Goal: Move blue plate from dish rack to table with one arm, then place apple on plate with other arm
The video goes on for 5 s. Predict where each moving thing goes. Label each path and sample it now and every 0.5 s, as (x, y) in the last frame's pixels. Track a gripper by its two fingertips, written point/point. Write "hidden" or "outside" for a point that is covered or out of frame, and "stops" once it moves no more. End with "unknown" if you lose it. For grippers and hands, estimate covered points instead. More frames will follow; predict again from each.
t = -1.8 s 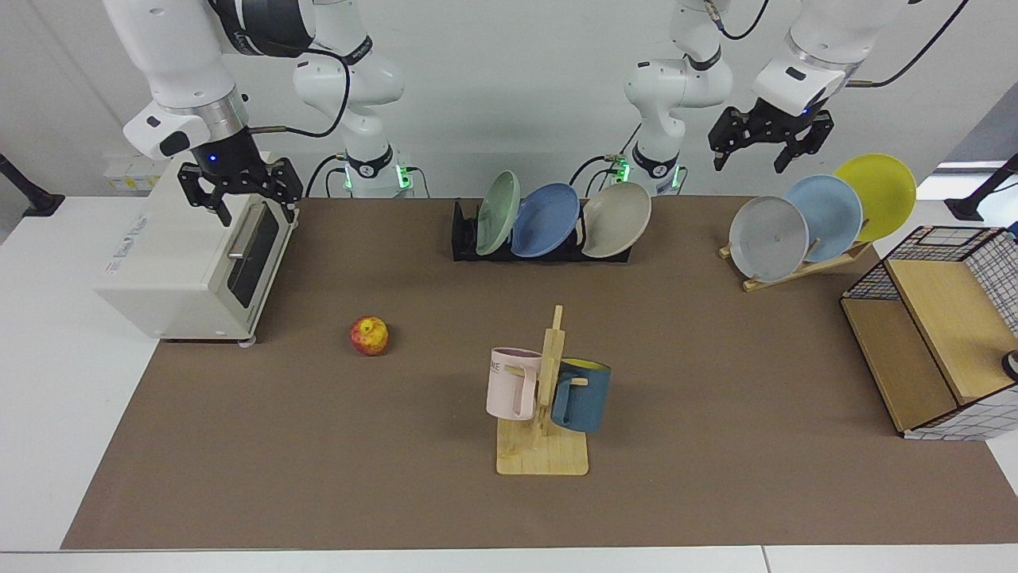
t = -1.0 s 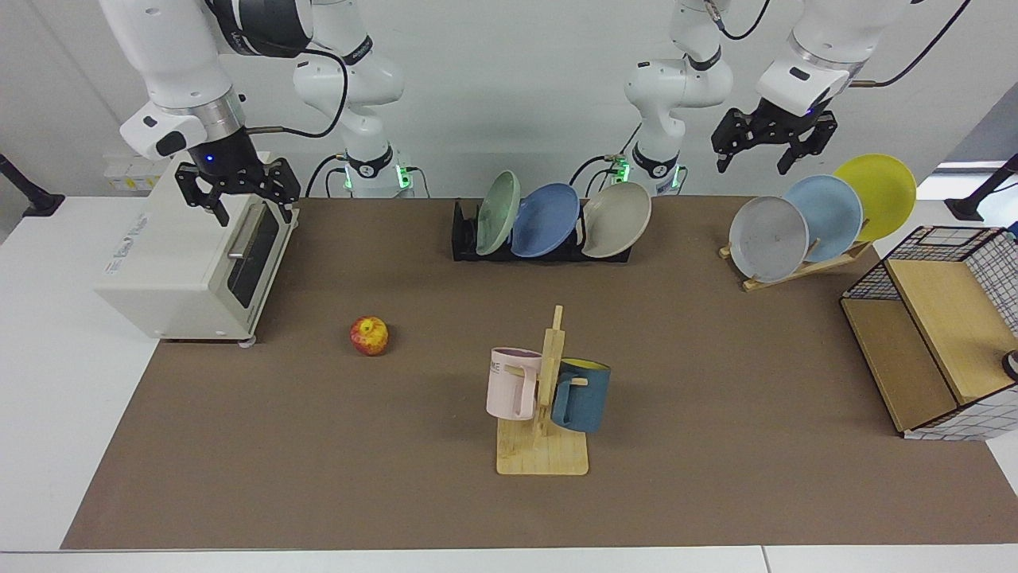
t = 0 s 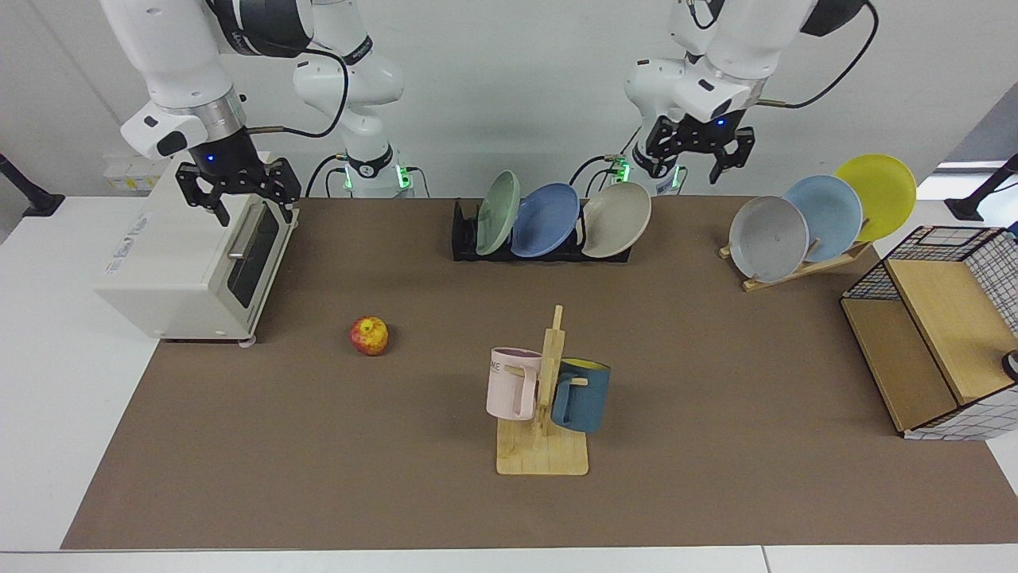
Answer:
blue plate: (544, 220) (544, 220) (544, 220) (543, 220) (546, 218) (564, 222) (587, 249) (579, 283) (548, 309) (512, 326) (499, 329)
robot's left gripper: (657, 174)/(709, 181) (580, 206)/(624, 215) (549, 208)/(586, 218) (555, 210)/(581, 216) (563, 205)/(568, 206) (587, 203)/(593, 203) (616, 231)/(622, 232) (606, 273)/(610, 274) (575, 297)/(580, 299) (531, 309)/(545, 313) (529, 306)/(567, 317)
robot's right gripper: (230, 224)/(289, 221) (230, 224)/(289, 221) (230, 224)/(289, 221) (230, 224)/(289, 221) (231, 224)/(290, 221) (239, 226)/(298, 222) (241, 246)/(301, 241) (246, 279)/(305, 273) (264, 304)/(319, 298) (304, 312)/(353, 303) (330, 327)/(375, 316)

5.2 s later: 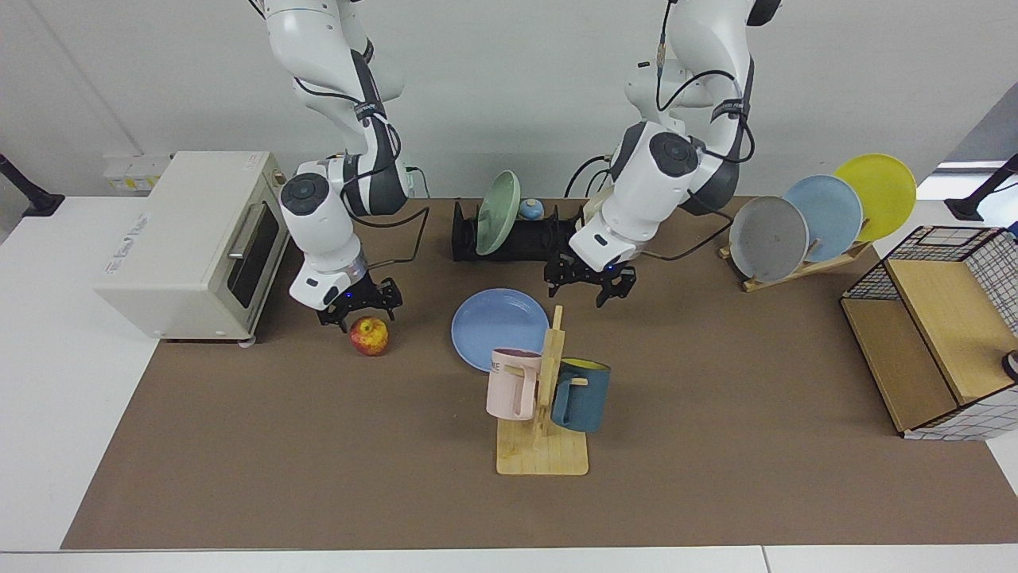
red-yellow apple: (369, 334) (371, 335) (373, 335) (405, 330) (464, 326) (494, 331) stops
robot's left gripper: (551, 295)/(595, 304) (594, 250)/(643, 255) (615, 238)/(666, 240) (654, 222)/(709, 219) (673, 211)/(730, 210) (670, 190)/(726, 191) (668, 187)/(725, 188) (670, 187)/(727, 188) (670, 187)/(727, 188) (677, 188)/(734, 188) (680, 188)/(737, 188)
robot's right gripper: (348, 330)/(391, 319) (346, 338)/(387, 324) (363, 340)/(394, 329) (382, 335)/(415, 325) (462, 326)/(495, 320) (480, 334)/(511, 329) (480, 333)/(510, 328) (471, 330)/(512, 325) (424, 327)/(470, 325) (332, 328)/(384, 326) (283, 284)/(337, 277)

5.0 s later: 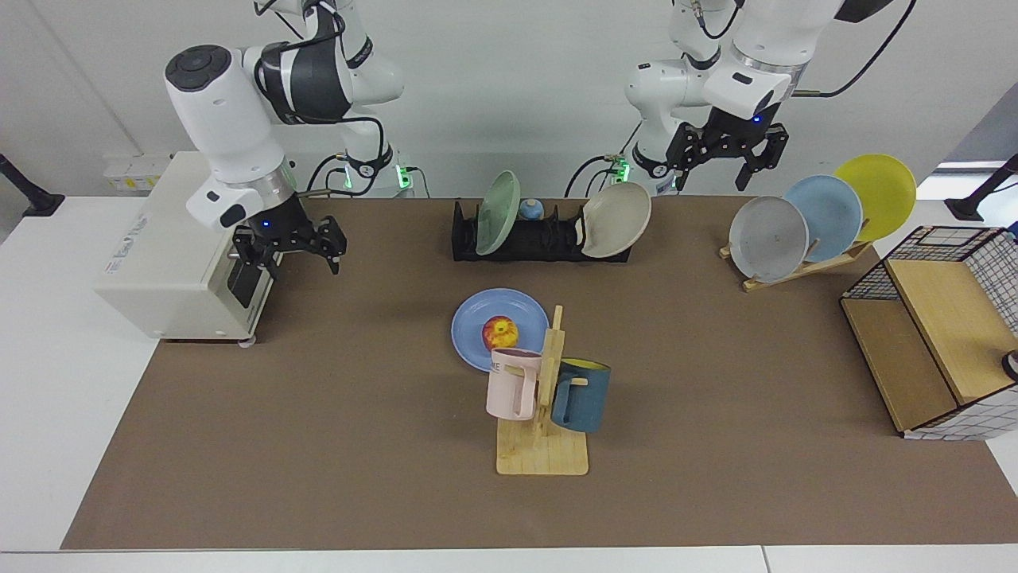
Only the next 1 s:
robot's right gripper: (281, 279)/(336, 273) (276, 231)/(330, 225) (265, 230)/(321, 226)

